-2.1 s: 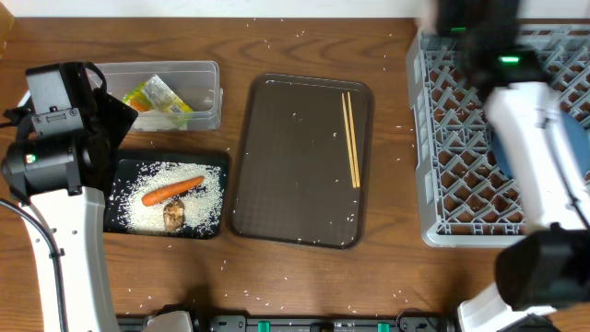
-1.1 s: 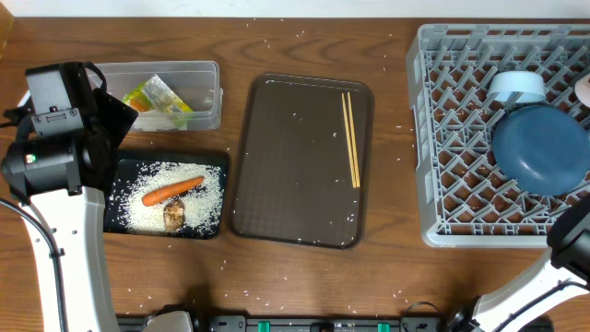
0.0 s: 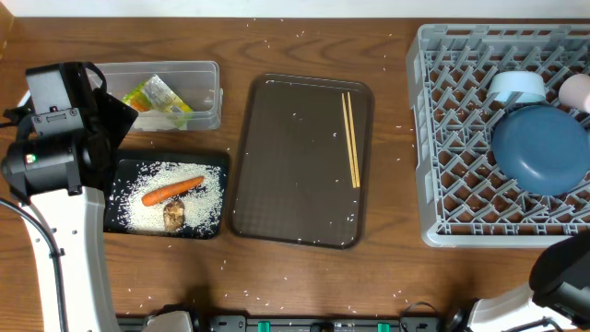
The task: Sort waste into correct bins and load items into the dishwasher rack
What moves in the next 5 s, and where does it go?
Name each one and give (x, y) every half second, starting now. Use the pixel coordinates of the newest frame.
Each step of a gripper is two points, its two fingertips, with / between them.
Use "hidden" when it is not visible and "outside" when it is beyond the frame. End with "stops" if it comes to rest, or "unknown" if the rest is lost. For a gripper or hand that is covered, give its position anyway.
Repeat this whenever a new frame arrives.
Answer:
robot's right gripper: outside outside outside outside (584, 71)/(587, 72) (475, 29)/(496, 33) (324, 84)/(364, 74) (312, 119)/(344, 114) (312, 136)/(342, 132) (320, 131)/(352, 129) (318, 134)/(349, 132)

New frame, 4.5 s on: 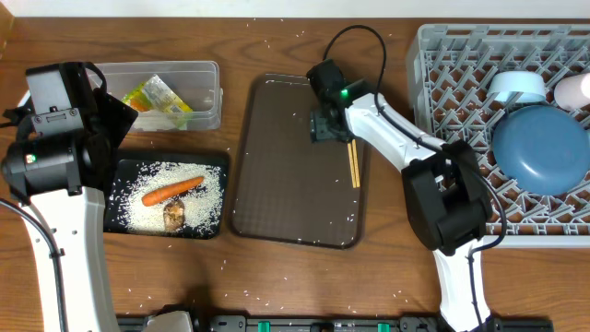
wooden chopstick: (348, 140) (348, 140) (348, 140) (340, 145) (330, 151) (333, 144) (394, 89) (452, 68) (447, 72) (443, 79) (439, 86)
robot's right gripper: (320, 131)/(352, 129) (318, 134)/(349, 132) (319, 139)/(350, 136) (330, 145)/(344, 145) (323, 155)/(323, 155) (327, 153)/(327, 153) (406, 82)/(406, 82) (460, 71)/(460, 71) (438, 78)/(454, 78) (407, 84)/(439, 84) (337, 110)/(364, 104)

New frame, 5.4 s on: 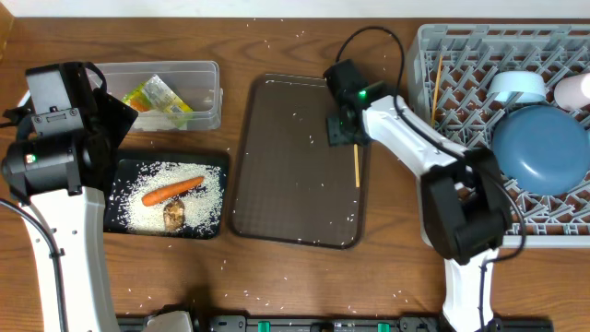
wooden chopstick: (355, 139) (347, 140) (370, 105) (426, 66) (438, 75) (433, 91) stops
robot's right gripper: (335, 136)/(357, 134) (342, 141)/(346, 141) (353, 121)/(353, 121) (455, 57)/(455, 57) (430, 75)/(455, 75) (432, 86)/(462, 88) (454, 132)/(484, 138) (420, 205)/(469, 214) (414, 201)/(458, 216) (413, 201)/(457, 217) (415, 211)/(459, 223)

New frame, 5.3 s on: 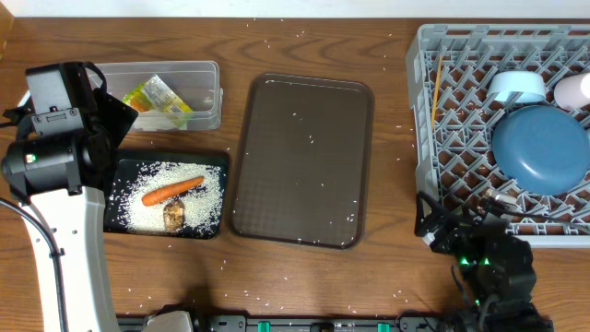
robot's left gripper: (79, 157)/(112, 111) (79, 157)/(112, 111) (79, 157)/(112, 111) (79, 157)/(112, 111) (79, 157)/(112, 111) (79, 157)/(112, 111) (60, 167)/(92, 115) (88, 181)/(123, 136) (143, 188)/(179, 165) (155, 199)/(191, 183) (153, 192)/(198, 184)
robot's right gripper: (421, 195)/(460, 205) (420, 185)/(458, 186) (424, 190)/(471, 186) stops

